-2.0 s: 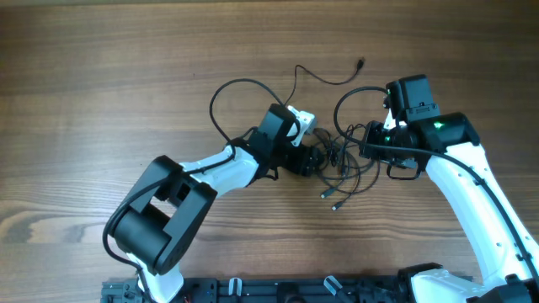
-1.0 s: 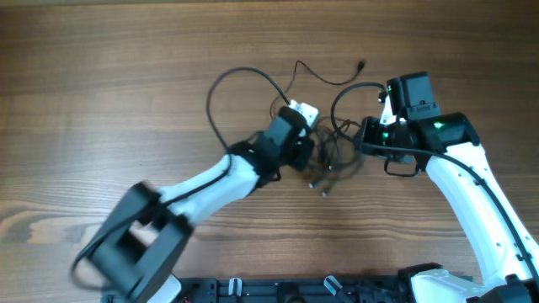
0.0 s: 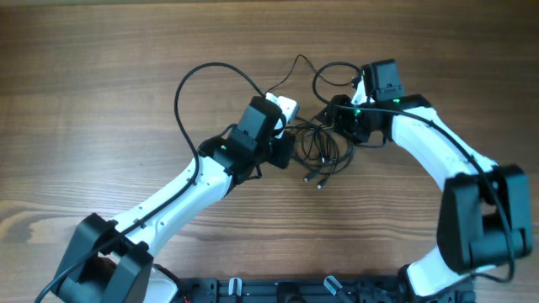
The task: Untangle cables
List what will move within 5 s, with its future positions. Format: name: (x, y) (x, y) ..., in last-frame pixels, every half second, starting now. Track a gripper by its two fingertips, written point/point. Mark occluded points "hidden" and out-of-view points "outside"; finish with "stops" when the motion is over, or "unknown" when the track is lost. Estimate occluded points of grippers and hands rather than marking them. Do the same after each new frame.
thick black cable: (323, 152) (323, 151) (320, 138) (318, 106) (316, 109) (313, 112) (304, 121) (306, 122) (296, 121) (289, 129) (291, 138)
thin black USB cable: (322, 149) (321, 148) (319, 137) (315, 109) (313, 113) (311, 117) (300, 121) (296, 116) (292, 119) (285, 126) (274, 127)
thin black cable with small plugs: (307, 111) (307, 111) (307, 107) (310, 98) (309, 100) (308, 103) (303, 103) (298, 102) (292, 102) (289, 110) (265, 105)
robot's left gripper: (290, 138)/(291, 139) (287, 141)/(288, 141) (274, 133)/(276, 134) (283, 107)/(296, 111) (281, 121)/(295, 126) (297, 121)/(305, 125) (254, 104)/(254, 104) (224, 98)/(240, 98) (255, 114)/(274, 120) (281, 116)/(285, 118) (209, 89)/(209, 89)
robot's right gripper: (319, 116)/(335, 127) (303, 110)/(311, 116) (300, 112)/(300, 112) (305, 93)/(305, 93) (305, 93)/(305, 93) (303, 95)/(303, 95) (338, 120)/(338, 120) (330, 100)/(331, 100) (297, 99)/(297, 99) (290, 103)/(290, 103) (329, 113)/(330, 113)

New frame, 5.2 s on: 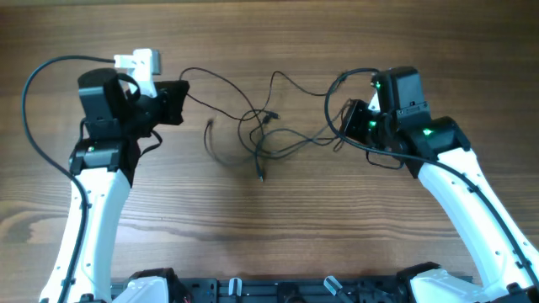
thick black cable: (291, 142) (320, 144) (282, 129) (278, 125) (279, 122) (287, 105) (310, 41) (310, 37) (309, 34) (292, 42) (270, 64)
thin black USB cable: (270, 128) (295, 132) (283, 120) (279, 116) (277, 117) (274, 122) (266, 132) (265, 142) (262, 133) (245, 114) (244, 130)
thin black cable with small plugs: (256, 103) (224, 87) (232, 108) (233, 120) (234, 124) (234, 126) (231, 126) (229, 127) stops
robot's left gripper: (186, 84)/(186, 84) (132, 58)/(132, 58) (162, 92)/(168, 90) (199, 104)/(220, 100) (231, 134)/(252, 131) (226, 129)/(252, 127) (226, 127)/(252, 125) (272, 105)/(297, 113) (280, 73)/(280, 73) (206, 4)/(206, 4) (238, 87)/(238, 87)
robot's right gripper: (347, 120)/(347, 120) (391, 127)/(391, 128) (315, 85)/(322, 82) (336, 105)/(350, 102) (305, 109)/(320, 101) (299, 84)/(299, 84) (329, 19)/(330, 19) (332, 10)/(332, 9) (333, 19)/(333, 18) (369, 37)/(369, 37) (325, 53)/(325, 53)

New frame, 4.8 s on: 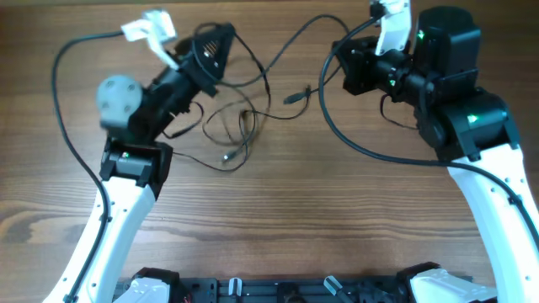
thick black cable: (266, 61) (276, 67) (266, 67) (264, 74) (264, 77) (265, 77) (281, 72) (301, 64) (320, 57) (383, 95) (457, 144)
thin black USB cable: (237, 121) (256, 142) (251, 136) stops
robot's left gripper: (233, 34)/(233, 34) (221, 65)/(221, 65) (248, 22)/(248, 22) (257, 28)/(257, 28) (261, 29)/(261, 29) (269, 29)/(269, 29) (279, 32)/(278, 31) (276, 77)/(287, 67) (260, 106)/(281, 109) (204, 120)/(230, 119) (195, 120)/(224, 119)
robot's right gripper: (332, 48)/(332, 48) (324, 61)/(324, 61) (324, 70)/(325, 70) (315, 79)/(320, 77) (305, 85)/(313, 79) (305, 86)/(312, 80) (308, 83)/(309, 83) (314, 77)/(314, 76) (331, 60)/(332, 60) (443, 52)/(443, 52) (503, 96)/(531, 117)

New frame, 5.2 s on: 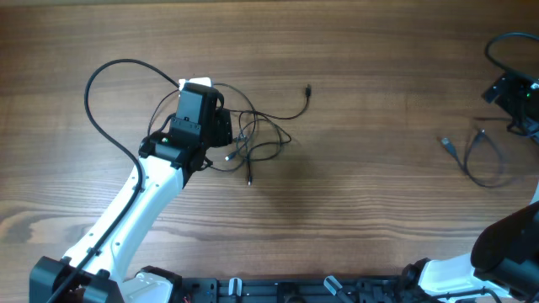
thick black cable: (482, 161) (496, 166) (503, 164) stops
thin black USB cable: (248, 136) (248, 136) (248, 136) (248, 136) (256, 88) (330, 54) (389, 96) (405, 117) (402, 132) stops
thin black cable with small plugs: (226, 126) (226, 126) (226, 126) (226, 126) (226, 126) (228, 126) (258, 126) (266, 125) stops
robot's left gripper: (195, 121)/(224, 119) (192, 122)/(222, 117) (157, 137)/(185, 120) stops
robot's right gripper: (491, 94)/(528, 123) (423, 90)/(455, 107) (296, 126)/(326, 110) (275, 138)/(286, 132) (294, 55)/(294, 55) outside (525, 60)/(525, 60) (517, 81)/(522, 85) (423, 75)/(441, 88) (392, 122)/(405, 137) (387, 126)/(387, 127)

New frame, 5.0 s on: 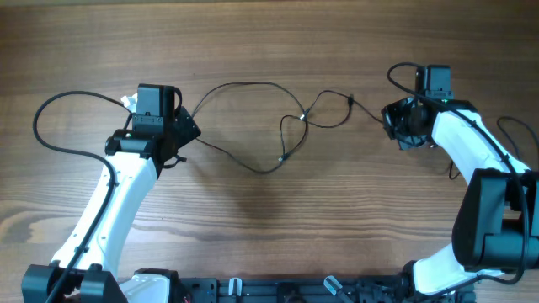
thin black USB cable: (402, 133) (402, 133) (402, 133) (404, 132) (414, 125) (423, 119) (472, 136) (489, 143) (494, 143) stops
robot's left gripper: (159, 141)/(187, 124) (159, 142)/(187, 125) (159, 142)/(187, 126) (159, 142)/(187, 126) (159, 142)/(187, 126) (159, 144)/(187, 127) (159, 145)/(187, 128) (159, 145)/(187, 128) (158, 148)/(186, 131) (120, 171)/(146, 137) (114, 176)/(138, 140)
robot's right gripper: (387, 126)/(388, 126) (417, 81)/(421, 86) (386, 116)/(408, 112) (386, 125)/(406, 118) (386, 129)/(404, 123) (405, 109)/(406, 109) outside (494, 92)/(528, 121) (365, 100)/(393, 106) (245, 152)/(262, 131) (241, 146)/(241, 146)

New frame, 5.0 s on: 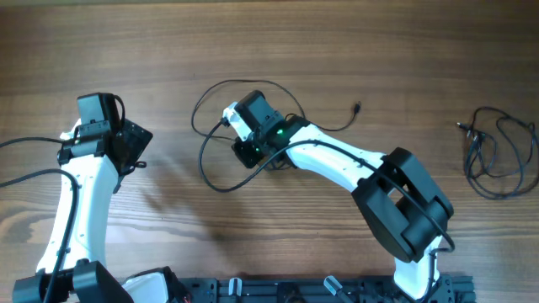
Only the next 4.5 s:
thin black cable with small plugs: (268, 124) (419, 110) (487, 117) (483, 116) (486, 120) (480, 124) (485, 123) stops
robot's left gripper: (114, 176)/(138, 140) (116, 175)/(140, 140) (118, 175)/(142, 139) (120, 174)/(143, 140) (121, 175)/(144, 140) (121, 175)/(144, 141) (133, 146)/(157, 115) (181, 142)/(221, 137) (164, 170)/(205, 160) (148, 180)/(192, 169)
robot's right gripper: (241, 146)/(241, 146) (492, 33)/(492, 33) outside outside outside (535, 81)/outside (478, 62)/(517, 86) (383, 62)/(428, 64) (362, 116)/(401, 119) (379, 132)/(425, 129)

